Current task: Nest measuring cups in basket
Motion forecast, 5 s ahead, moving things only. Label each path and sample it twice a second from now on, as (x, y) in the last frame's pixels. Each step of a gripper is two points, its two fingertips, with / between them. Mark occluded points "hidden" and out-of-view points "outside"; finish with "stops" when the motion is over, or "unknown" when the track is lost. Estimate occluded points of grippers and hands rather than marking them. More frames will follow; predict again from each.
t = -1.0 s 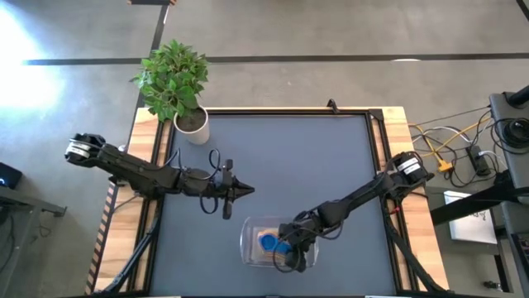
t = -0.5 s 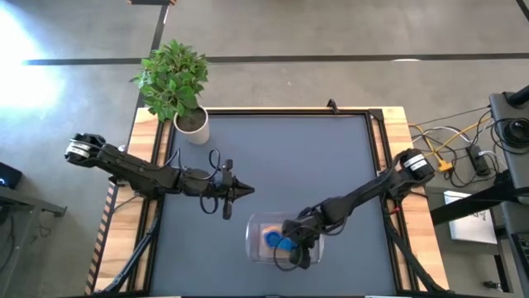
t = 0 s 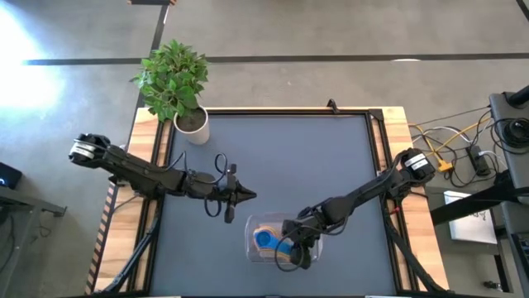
robot's left gripper: (256, 195)/(256, 195) (258, 195)/(258, 195) (258, 197)/(258, 197) (258, 197)/(258, 197) (258, 197)/(258, 197) (252, 193)/(252, 193) (224, 175)/(224, 175) (199, 158)/(199, 158) (203, 169)/(203, 169) (205, 177)/(205, 177) (206, 180)/(206, 180)
robot's right gripper: (291, 259)/(292, 251) (293, 257)/(294, 249) (289, 257)/(289, 250) (294, 256)/(294, 253) (292, 255)/(292, 252) (297, 227)/(296, 224) (348, 181)/(348, 181) (387, 161)/(387, 161) (367, 179)/(367, 179) (355, 185)/(355, 185) (343, 194)/(343, 194)

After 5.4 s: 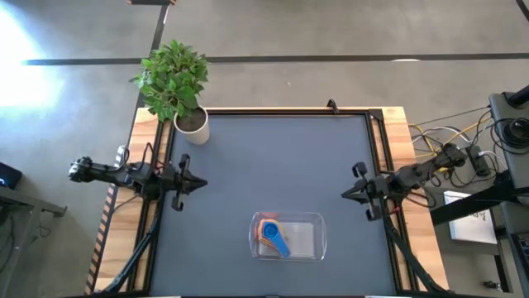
robot's left gripper: (206, 183)/(206, 183) (204, 182)/(204, 182) (206, 182)/(206, 182) (206, 166)/(206, 166) (207, 182)/(207, 182) stops

